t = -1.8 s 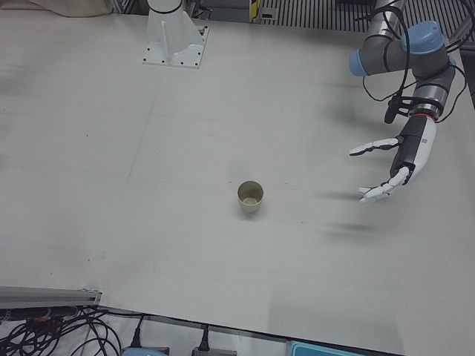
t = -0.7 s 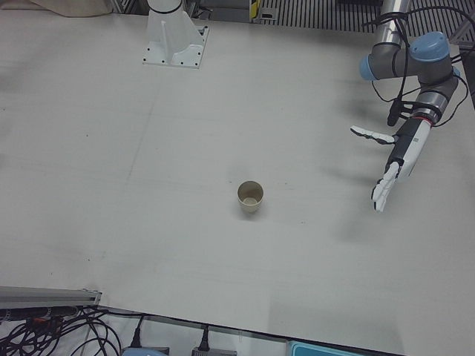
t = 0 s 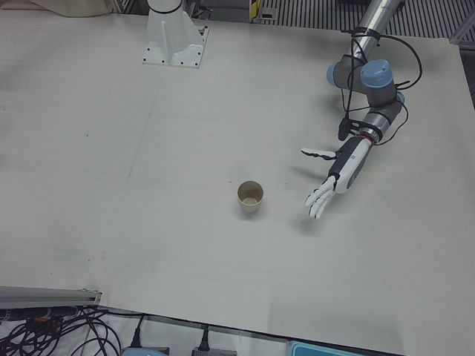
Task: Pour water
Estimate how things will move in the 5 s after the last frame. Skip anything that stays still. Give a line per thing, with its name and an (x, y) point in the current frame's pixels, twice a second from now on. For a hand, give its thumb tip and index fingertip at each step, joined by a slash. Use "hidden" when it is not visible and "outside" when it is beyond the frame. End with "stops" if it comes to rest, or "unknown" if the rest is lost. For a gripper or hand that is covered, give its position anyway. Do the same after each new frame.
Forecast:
beige cup: (250, 197) (250, 197) (250, 197) (250, 196) (245, 196) (242, 194) (244, 190) (246, 187) (246, 180) (246, 173) (247, 173)
right robot hand: (301, 151)/(306, 205) (283, 154)/(284, 211) (264, 157)/(261, 218) (252, 163)/(246, 221) (242, 169)/(234, 223) (236, 171)/(227, 219) (240, 172)/(229, 209) (244, 172)/(231, 199) (245, 167)/(231, 188) (244, 160)/(230, 182) (246, 159)/(231, 181)

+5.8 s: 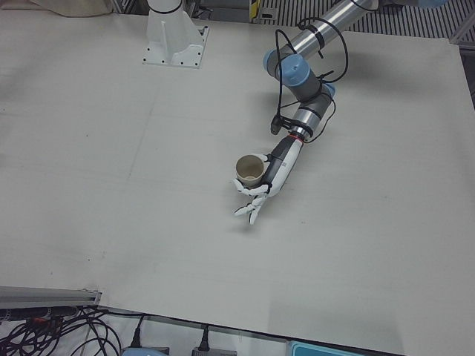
beige cup: (250, 171) (253, 170) (256, 168) (253, 165) (217, 154) (181, 143) (148, 133) (123, 125) (99, 117) (111, 123) (167, 144)
right robot hand: (248, 157)/(234, 179) (251, 156)/(237, 178) (254, 156)/(241, 177) (251, 152)/(237, 173) (216, 141)/(202, 162) (181, 131)/(166, 151) (149, 121)/(133, 140) (125, 112)/(107, 132) (101, 104)/(81, 123) (113, 109)/(93, 128) (168, 131)/(150, 150)

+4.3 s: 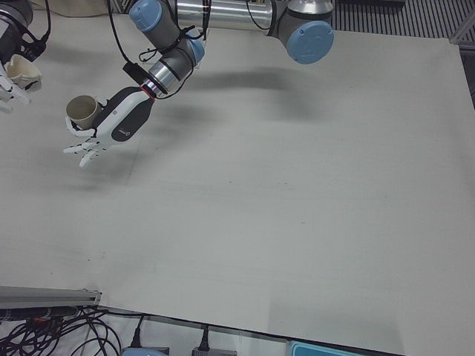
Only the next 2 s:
beige cup: (85, 113) (141, 134) (197, 156) (241, 175) (269, 189)
right robot hand: (88, 99)/(67, 118) (143, 121)/(124, 140) (198, 143)/(181, 162) (240, 162)/(225, 182) (268, 176)/(255, 197)

